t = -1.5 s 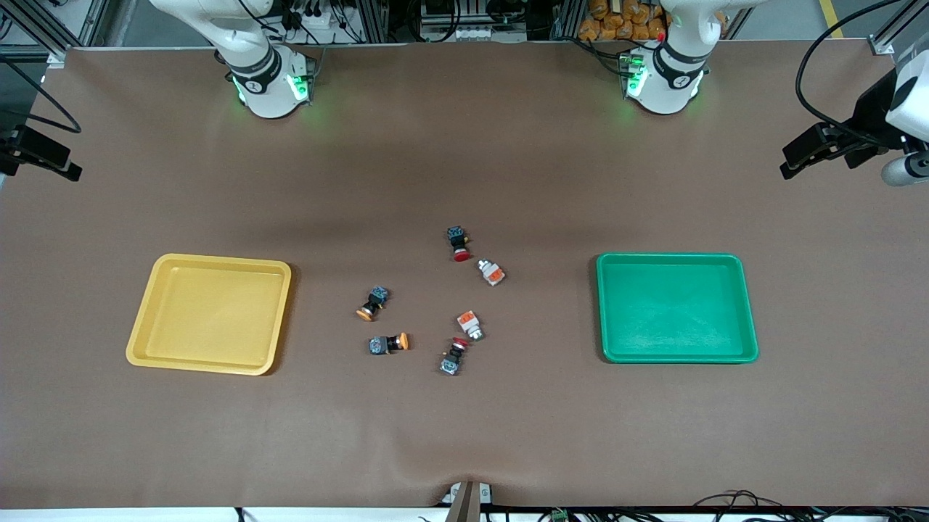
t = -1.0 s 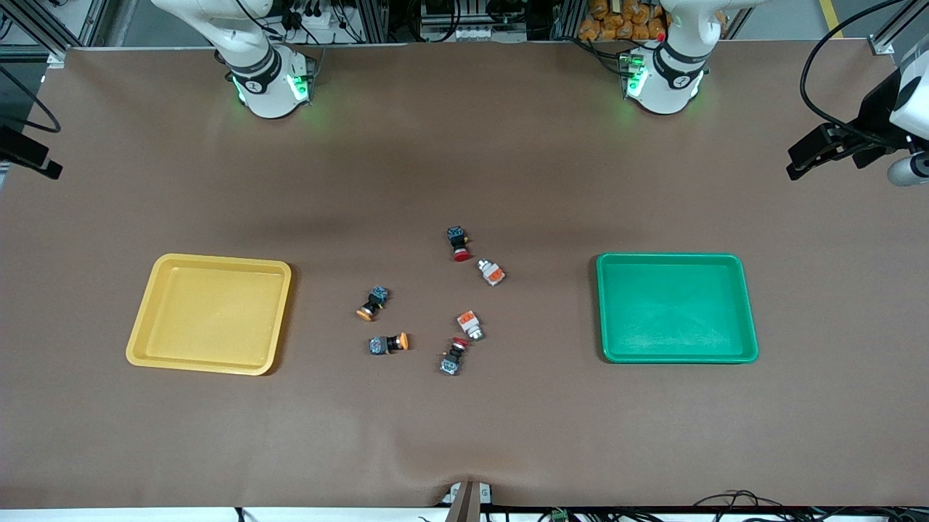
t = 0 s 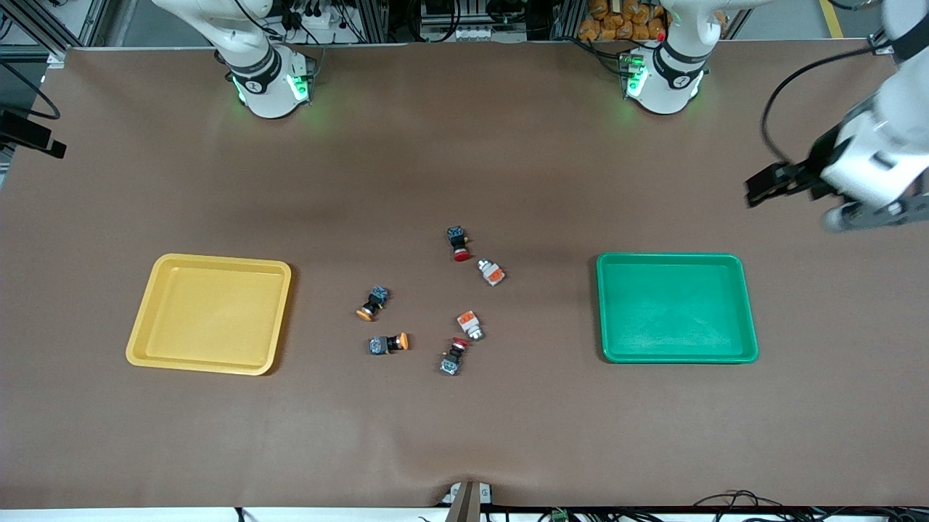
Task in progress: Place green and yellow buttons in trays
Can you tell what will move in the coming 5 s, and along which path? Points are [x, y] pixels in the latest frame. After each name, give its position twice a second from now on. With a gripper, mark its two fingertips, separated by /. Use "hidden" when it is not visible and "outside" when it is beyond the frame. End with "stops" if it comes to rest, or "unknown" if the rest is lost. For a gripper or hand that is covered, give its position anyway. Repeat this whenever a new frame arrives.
white button with orange block: [491, 271] [491, 271] [491, 271] [491, 271] [491, 271] hidden hidden hidden [517, 290] [578, 300] [655, 304]
robot's left gripper: [751, 204]/[809, 195] [651, 254]/[702, 244] [567, 295]/[609, 278] [534, 291]/[571, 272] [498, 288]/[529, 265] [485, 292]/[512, 268] [479, 291]/[505, 267] [488, 286]/[500, 274] [521, 304]/[533, 292] [578, 319]/[592, 307] [661, 323]/[676, 311]
robot's right gripper: [9, 145]/[64, 153] [32, 136]/[89, 139] [73, 141]/[133, 137] [148, 201]/[203, 192] [228, 241]/[276, 227] [248, 253]/[290, 231] [248, 250]/[293, 239] [252, 244]/[298, 243] [290, 233]/[332, 252] [310, 230]/[348, 253] [338, 267]/[372, 288]

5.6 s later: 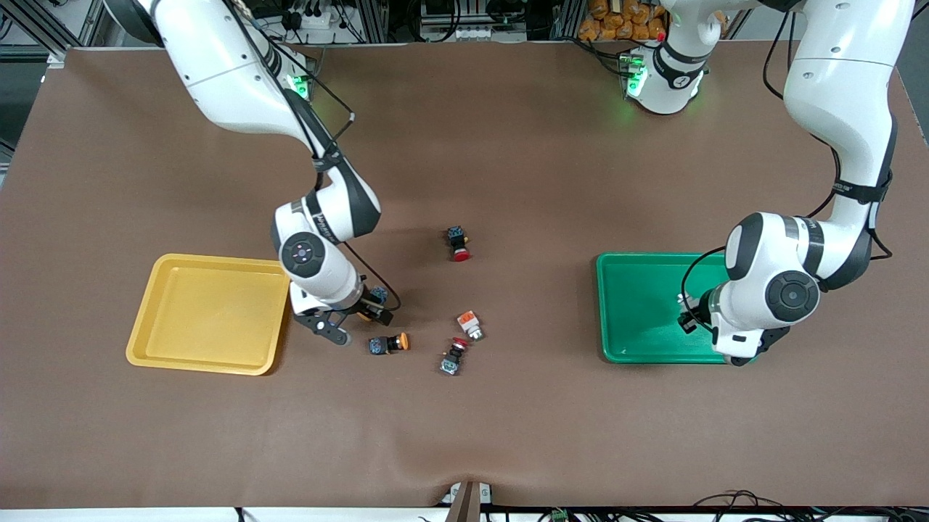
yellow-capped black button: [373, 303] [373, 303] [369, 307] [359, 311] [309, 319] [258, 327] [212, 335] stops
robot's left gripper: [687, 318]/[702, 307] [691, 328]/[724, 306] [654, 322]/[689, 299] [623, 326]/[656, 299] [560, 325]/[593, 300] [511, 335]/[540, 309] [471, 330]/[503, 309] [453, 322]/[487, 307] [450, 319]/[484, 304] [452, 320]/[484, 308] [459, 326]/[489, 314]
robot's right gripper: [350, 303]/[382, 320] [360, 296]/[391, 311] [368, 303]/[387, 312] [360, 311]/[374, 318] [259, 325]/[275, 330] [202, 329]/[233, 332] [224, 334]/[261, 346] [285, 324]/[308, 356] [337, 326]/[343, 367] [359, 327]/[364, 367] [390, 322]/[398, 360]

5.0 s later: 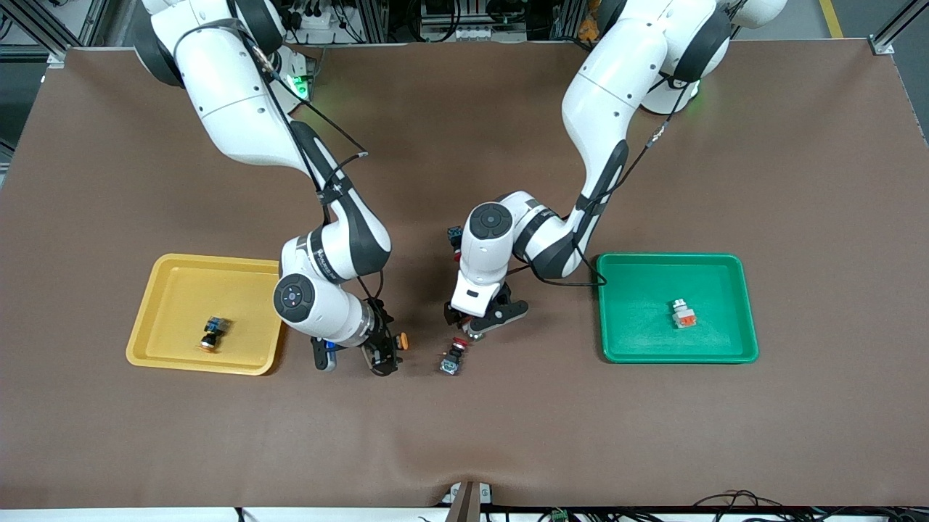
white button with orange block: [470, 325] [470, 325] hidden hidden hidden [628, 309] [661, 297] stops
yellow-capped black button: [389, 344] [389, 344] [389, 344] [348, 344] [292, 344] [247, 343] [234, 339] [232, 334] stops
robot's left gripper: [459, 326]/[489, 314] [461, 328]/[486, 318] [468, 338]/[484, 331] [525, 342]/[541, 333] [597, 331]/[614, 323] [629, 316]/[645, 307] [661, 302]/[678, 294] [659, 299]/[675, 292] [650, 300]/[668, 291] [653, 310]/[689, 292] [683, 296]/[724, 276]
robot's right gripper: [390, 322]/[398, 360] [391, 325]/[400, 361] [393, 335]/[398, 353] [386, 338]/[391, 351] [312, 331]/[321, 342] [246, 334]/[258, 341] [222, 328]/[246, 333] [204, 329]/[244, 333] [162, 285]/[208, 281] [78, 230]/[132, 220] [56, 189]/[111, 184]

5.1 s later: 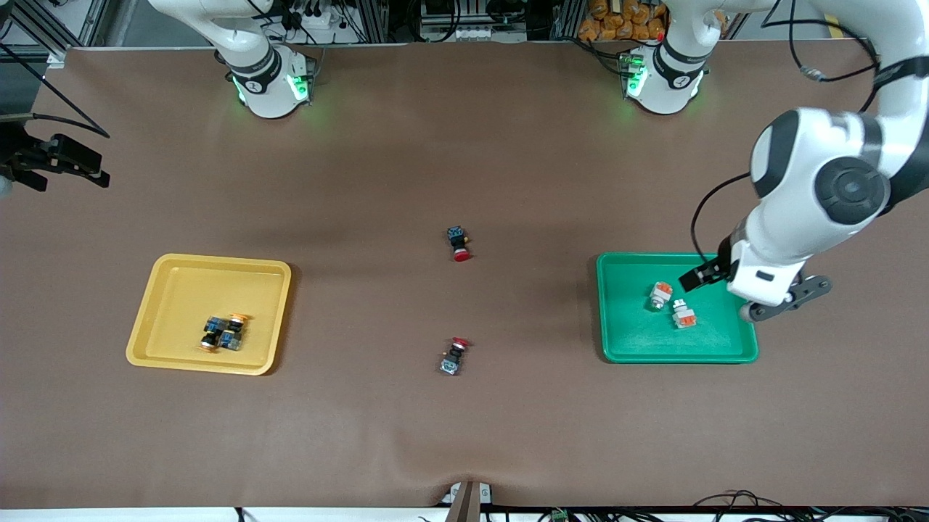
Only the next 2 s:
robot's left gripper: [689, 289]/[732, 269] [730, 255]/[784, 244] [780, 216]/[842, 208] [789, 207]/[854, 201] [783, 203]/[846, 198]

